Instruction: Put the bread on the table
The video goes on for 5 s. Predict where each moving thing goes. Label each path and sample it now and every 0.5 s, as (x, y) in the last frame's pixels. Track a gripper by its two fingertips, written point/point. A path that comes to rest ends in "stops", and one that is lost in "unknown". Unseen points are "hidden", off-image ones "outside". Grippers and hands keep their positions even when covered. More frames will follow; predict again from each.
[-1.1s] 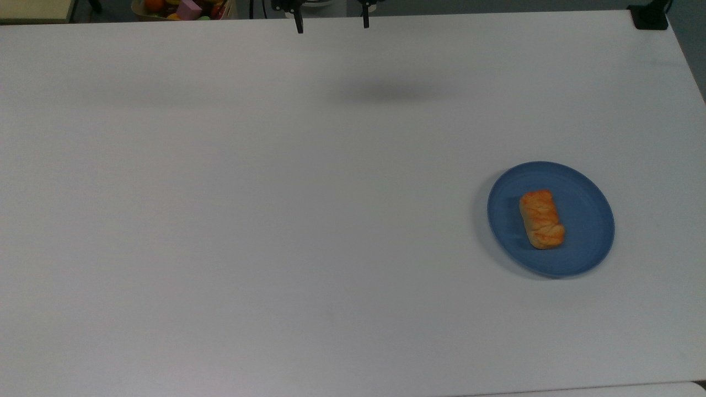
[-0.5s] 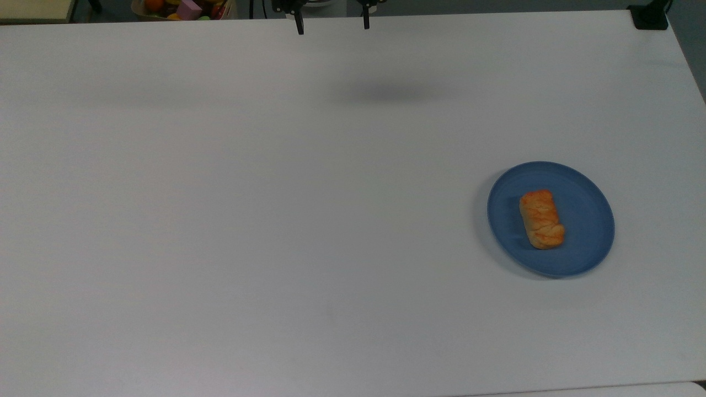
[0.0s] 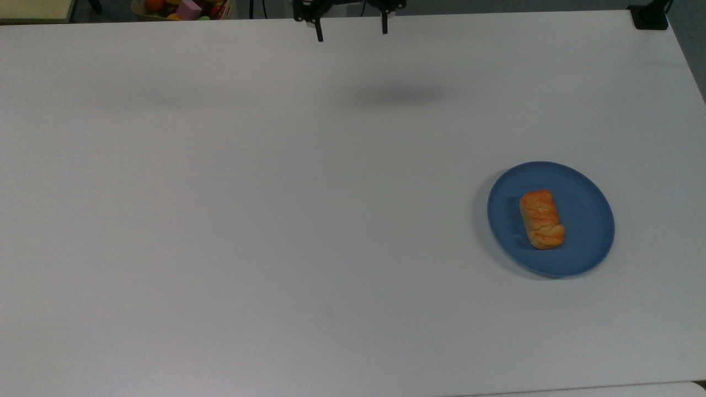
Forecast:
golden bread roll: (542, 219) (542, 219) (542, 219) (542, 219) (542, 219) (542, 219) (543, 220) (546, 219) (529, 189) (448, 147) (320, 157)
gripper: (324, 36)/(383, 30) (367, 73)/(424, 64) (441, 112)/(499, 103) (500, 169)/(555, 161) (514, 208)/(565, 204) (519, 220)/(567, 215) (530, 223)/(556, 220) (533, 224)/(557, 222) (520, 203)/(550, 202) (437, 151)/(468, 147) (299, 162)/(328, 158)

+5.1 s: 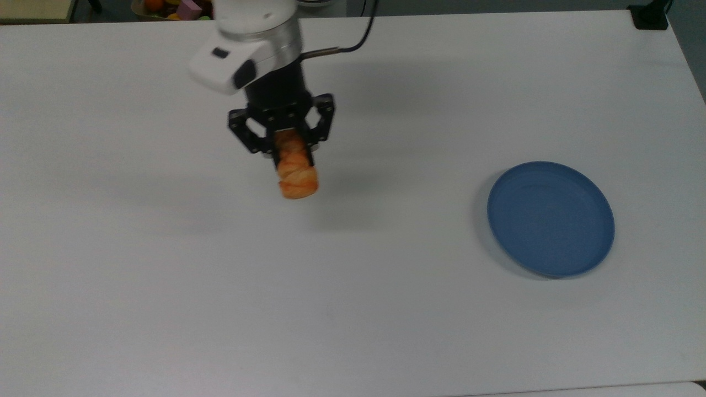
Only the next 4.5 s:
golden bread roll: (293, 162) (250, 215) (251, 242) (252, 249) stops
gripper: (282, 167)/(311, 162) (236, 218)/(264, 215) (238, 245)/(263, 244) (237, 252)/(265, 250) (218, 245)/(269, 243) (213, 160)/(267, 164) (223, 62)/(280, 72) outside outside (288, 19)/(350, 14)

